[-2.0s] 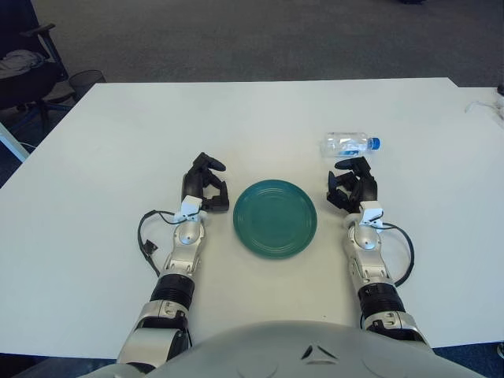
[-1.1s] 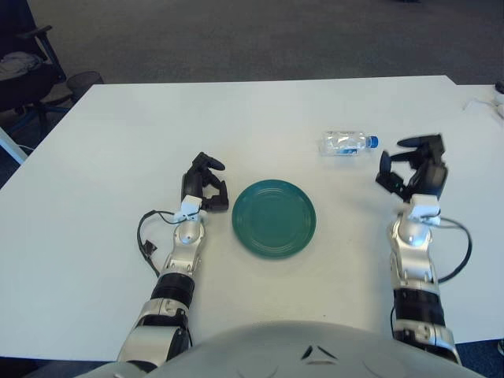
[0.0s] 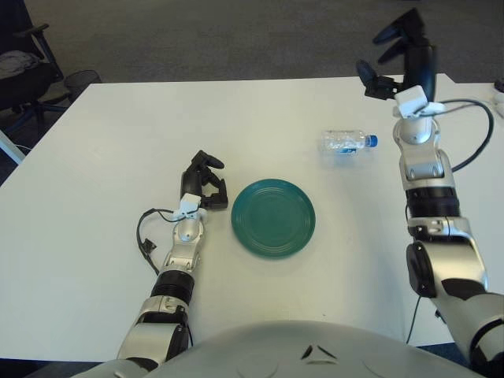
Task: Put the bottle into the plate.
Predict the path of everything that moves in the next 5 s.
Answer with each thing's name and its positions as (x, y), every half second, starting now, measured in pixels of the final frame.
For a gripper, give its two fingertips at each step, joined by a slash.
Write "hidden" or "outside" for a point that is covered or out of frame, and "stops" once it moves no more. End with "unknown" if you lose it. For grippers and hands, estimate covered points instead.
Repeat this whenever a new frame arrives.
right gripper: (359, 61)/(373, 42) (337, 105)/(340, 61) (341, 124)/(338, 68) (346, 133)/(337, 79) (359, 136)/(346, 85) (357, 144)/(341, 97) (354, 153)/(337, 109) (351, 158)/(334, 116) (347, 162)/(332, 118) (342, 166)/(328, 123) (338, 170)/(328, 124)

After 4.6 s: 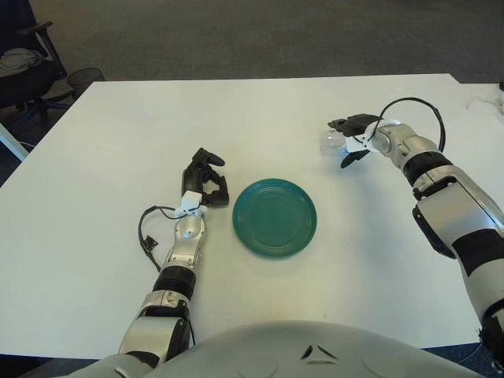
clear plastic bottle with blue cap: (350, 144) (350, 144) (349, 144) (350, 146) (352, 149) (354, 153) (354, 153) (355, 153) (342, 138) (328, 124) (313, 128)
right gripper: (341, 167)/(328, 124) (337, 171)/(328, 124) (333, 171)/(328, 124) (332, 171)/(329, 127) (332, 170)/(331, 132) (333, 170)/(333, 138) (334, 170)/(333, 138) (334, 170)/(333, 138) (321, 157)/(319, 124) (309, 145)/(305, 111) (298, 150)/(288, 118)

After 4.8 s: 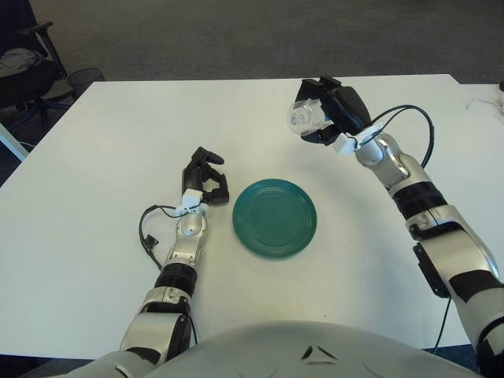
clear plastic bottle with blue cap: (320, 115) (301, 148) (281, 182) (270, 199) (273, 193) (275, 186) (280, 186) (280, 193) (273, 198) stops
right gripper: (302, 137)/(296, 102) (293, 169)/(276, 140) (285, 201)/(255, 178) (280, 219)/(244, 198) (277, 214)/(248, 190) (275, 210)/(252, 183) (278, 212)/(255, 182) (286, 222)/(250, 182) (286, 221)/(240, 166) (296, 197)/(259, 142) (320, 155)/(305, 111)

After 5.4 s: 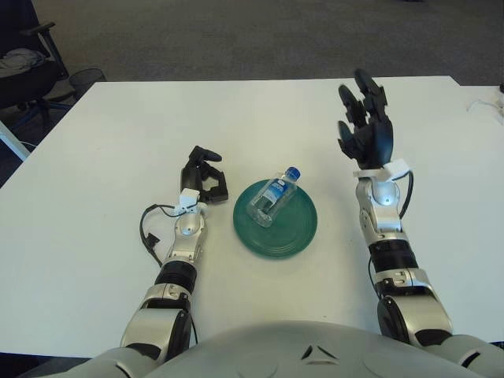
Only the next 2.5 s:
right gripper: (339, 121)/(341, 86) (341, 133)/(338, 110) (343, 145)/(334, 134) (338, 154)/(332, 147) (329, 162)/(330, 153) (321, 168)/(329, 158)

